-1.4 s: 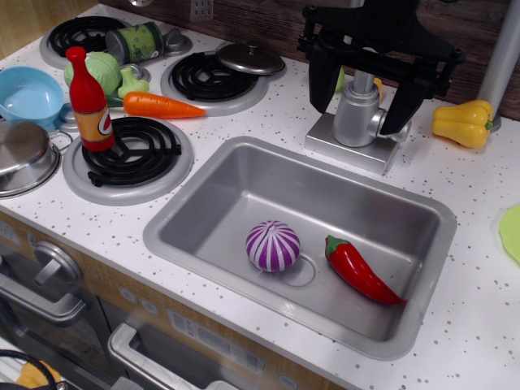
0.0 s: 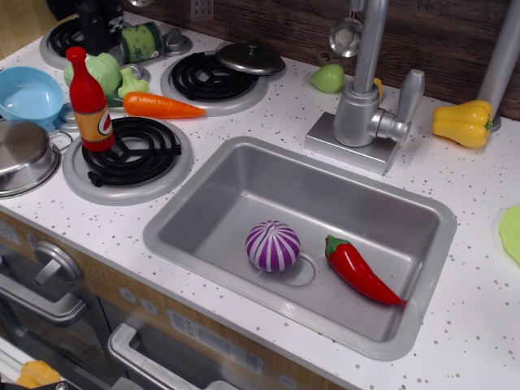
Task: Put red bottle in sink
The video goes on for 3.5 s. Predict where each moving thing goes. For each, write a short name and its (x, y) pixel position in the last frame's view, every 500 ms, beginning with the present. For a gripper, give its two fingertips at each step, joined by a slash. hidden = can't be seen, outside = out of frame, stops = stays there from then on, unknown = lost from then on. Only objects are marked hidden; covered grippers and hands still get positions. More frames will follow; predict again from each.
red bottle with orange label: (90, 106) (90, 106) (90, 106) (103, 107) (157, 102) (272, 187) (321, 258) (341, 285)
black robot gripper: (60, 18)/(97, 53) (64, 46)/(95, 72) (71, 54)/(90, 70) (85, 53)/(100, 67) (142, 41)/(159, 54) (261, 129)/(284, 140) (303, 208)/(332, 220) (307, 229)/(349, 245)

